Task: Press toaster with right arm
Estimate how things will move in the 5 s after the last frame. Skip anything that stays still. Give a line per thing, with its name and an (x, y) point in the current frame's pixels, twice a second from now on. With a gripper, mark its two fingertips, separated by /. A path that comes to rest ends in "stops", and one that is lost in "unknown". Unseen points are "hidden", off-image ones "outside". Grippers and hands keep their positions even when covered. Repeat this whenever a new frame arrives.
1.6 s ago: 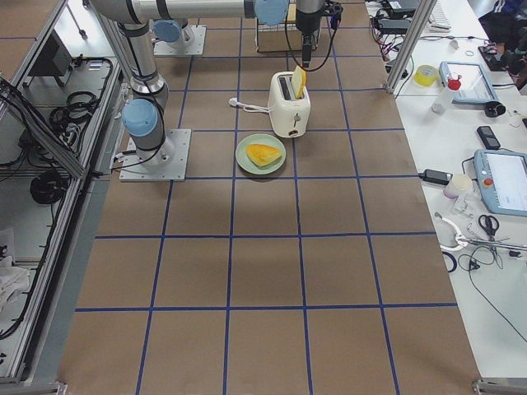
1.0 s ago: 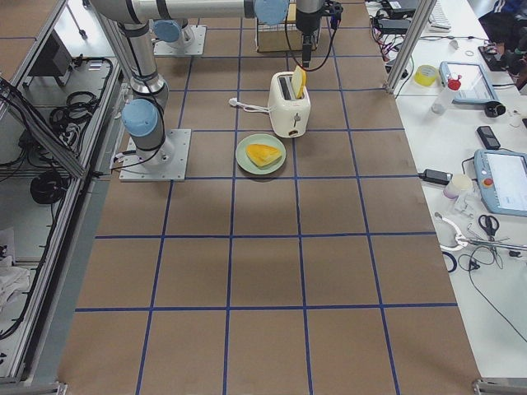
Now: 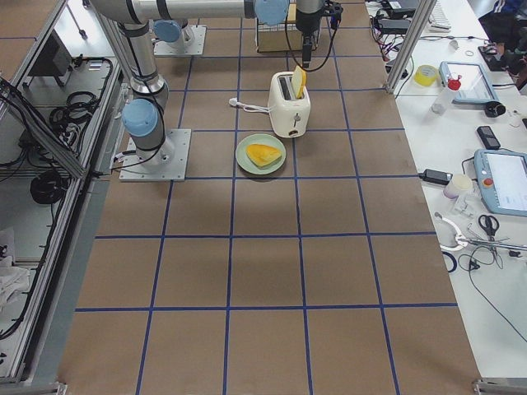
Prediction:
robot's right gripper: (306, 50)/(306, 67) (306, 55)/(306, 66) (306, 62)/(306, 62) (308, 72)/(308, 72) (303, 101)/(303, 101) (299, 112)/(299, 113) (300, 114)/(300, 114) (301, 111)/(301, 111) (301, 112)/(301, 112) stops

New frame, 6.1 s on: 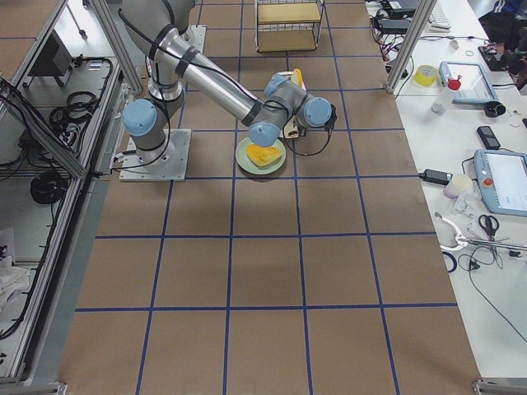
robot's right gripper: (299, 120)/(299, 120) (300, 123)/(300, 124) (299, 126)/(299, 127) (298, 127)/(298, 128) (299, 126)/(299, 126) (298, 118)/(298, 118) (299, 111)/(299, 111) (296, 95)/(296, 95) (293, 69)/(293, 69) (295, 65)/(295, 65) (300, 62)/(300, 66)

